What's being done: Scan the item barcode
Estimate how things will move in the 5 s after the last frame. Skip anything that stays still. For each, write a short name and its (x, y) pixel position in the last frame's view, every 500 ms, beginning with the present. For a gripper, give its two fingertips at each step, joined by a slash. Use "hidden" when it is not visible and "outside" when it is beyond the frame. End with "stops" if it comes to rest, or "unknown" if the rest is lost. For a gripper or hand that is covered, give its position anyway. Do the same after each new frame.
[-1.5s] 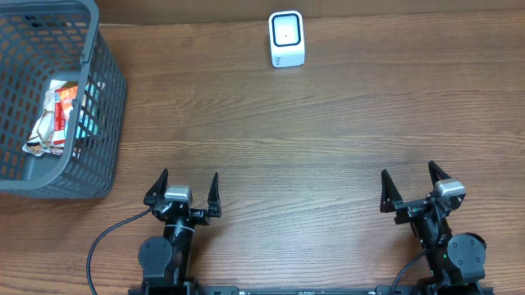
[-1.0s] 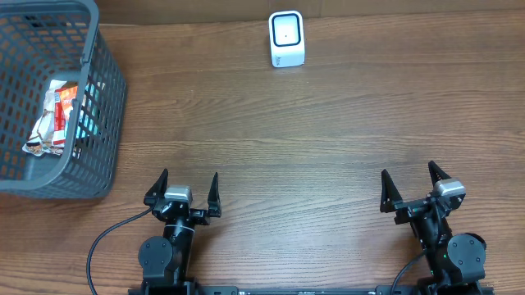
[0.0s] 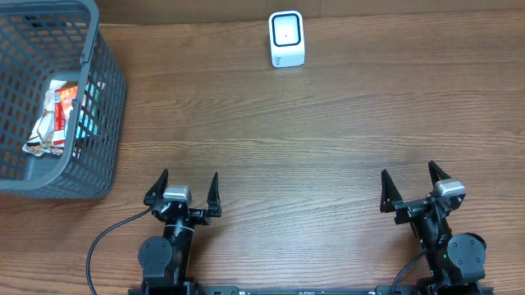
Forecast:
robot's left gripper: (170, 171)/(212, 175) (169, 183)/(211, 184) (160, 159)/(209, 158) (179, 116)/(220, 106) (201, 96)/(201, 95) (125, 66)/(125, 66) (26, 60)/(27, 58) outside (13, 101)/(42, 82) (45, 99)/(78, 86) (60, 111)/(93, 98)

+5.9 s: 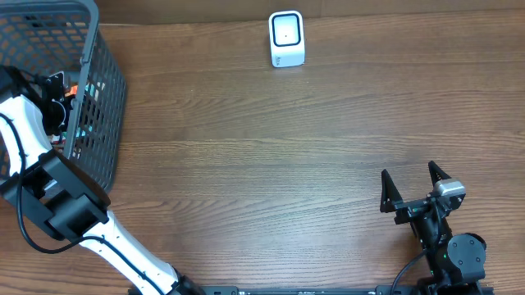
teal and orange snack packet: (75, 111) (45, 84) (21, 55) (80, 48) (179, 68) (262, 125) (299, 150) stops
robot's left gripper: (81, 120)/(98, 113) (61, 106)/(80, 99) (2, 59)/(26, 48) (73, 46)/(99, 39) (176, 73)/(201, 73) (253, 129)/(274, 132) (282, 150)/(302, 155) (284, 154)/(313, 160) (282, 151)/(320, 159) (271, 133)/(312, 140) (253, 130)/(293, 132)

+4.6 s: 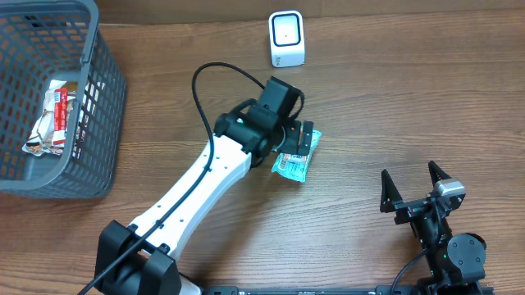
robot's left gripper: (266, 132)/(307, 138) (246, 130)/(286, 130) (240, 133)/(242, 133) (257, 152)/(257, 152) (276, 160)/(276, 160) (281, 166)/(281, 166) (285, 168)/(285, 168) (278, 168)/(278, 168) (210, 101)/(233, 97) (87, 8)/(146, 9) outside/(33, 35)

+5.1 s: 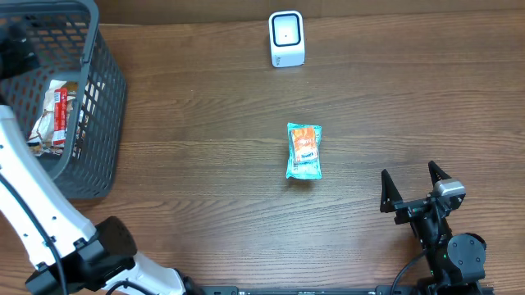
beige and brown snack pouch: (61, 119) (61, 119) (61, 119) (61, 119) (62, 121) (63, 123) (63, 125) (63, 124) (61, 123) (60, 122) (39, 102)
red stick packet: (60, 116) (60, 116) (60, 116) (60, 116) (60, 117) (61, 120) (61, 121) (60, 121) (58, 119) (56, 117) (35, 97)
robot's left gripper: outside/(18, 41) outside/(28, 77) (20, 108)/(61, 98) (39, 126)/(75, 119) (51, 133)/(84, 125) (58, 140)/(86, 129) (45, 127)/(78, 115) (45, 121)/(79, 111) (61, 124)/(79, 118) (67, 118)/(70, 118) (36, 95)/(39, 95)

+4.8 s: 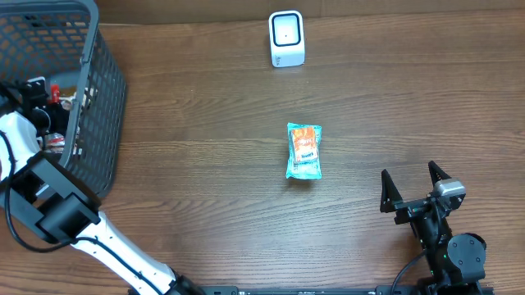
beige and brown snack pouch: (59, 121) (10, 72) (25, 39) (151, 77) (183, 108) (215, 139) (235, 158) (236, 159) stops
red stick packet: (55, 116) (4, 68) (16, 33) (137, 66) hidden hidden hidden hidden (217, 148) hidden hidden
robot's left gripper: (61, 115)/(64, 114) outside/(2, 66) (7, 15)/(11, 14) (150, 72)/(154, 71) (220, 130)/(223, 129) (230, 149)/(233, 149) (218, 155)/(245, 149) (218, 135)/(233, 133) (211, 156)/(218, 155) (216, 164)/(216, 164) (205, 153)/(206, 153)

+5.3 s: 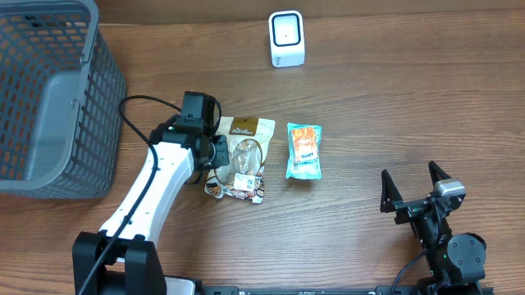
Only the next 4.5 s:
robot's left gripper: (214, 158)/(214, 158) (225, 176)/(225, 176) (221, 186)/(228, 186) (219, 186)/(230, 186) (216, 169)/(232, 169) (176, 170)/(206, 158) (171, 172)/(206, 156) stops

